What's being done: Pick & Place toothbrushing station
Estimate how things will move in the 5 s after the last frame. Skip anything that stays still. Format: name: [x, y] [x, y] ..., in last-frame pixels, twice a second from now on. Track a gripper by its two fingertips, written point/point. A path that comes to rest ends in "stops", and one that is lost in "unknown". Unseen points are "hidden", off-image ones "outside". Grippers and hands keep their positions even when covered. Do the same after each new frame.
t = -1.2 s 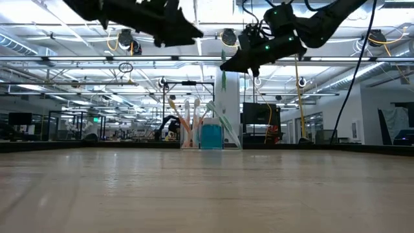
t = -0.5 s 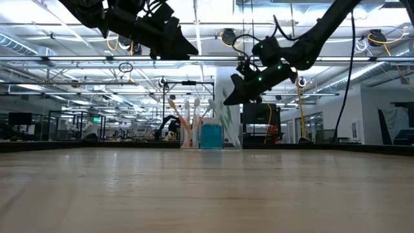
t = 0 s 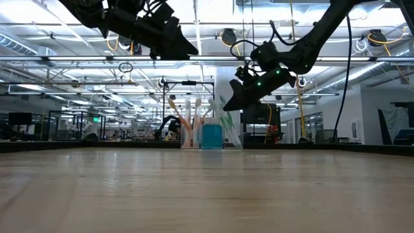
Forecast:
robot's left gripper: [190, 58]/[198, 53] [190, 58]/[198, 53] [164, 37]/[165, 27] [106, 50]/[96, 37] [107, 69]/[97, 58] stops
robot's right gripper: [224, 109]/[225, 109] [224, 94]/[226, 95] [263, 60]/[264, 62] [311, 34]/[311, 37] [319, 61]/[319, 63] [311, 76]/[310, 77] [311, 83]/[310, 85] stops

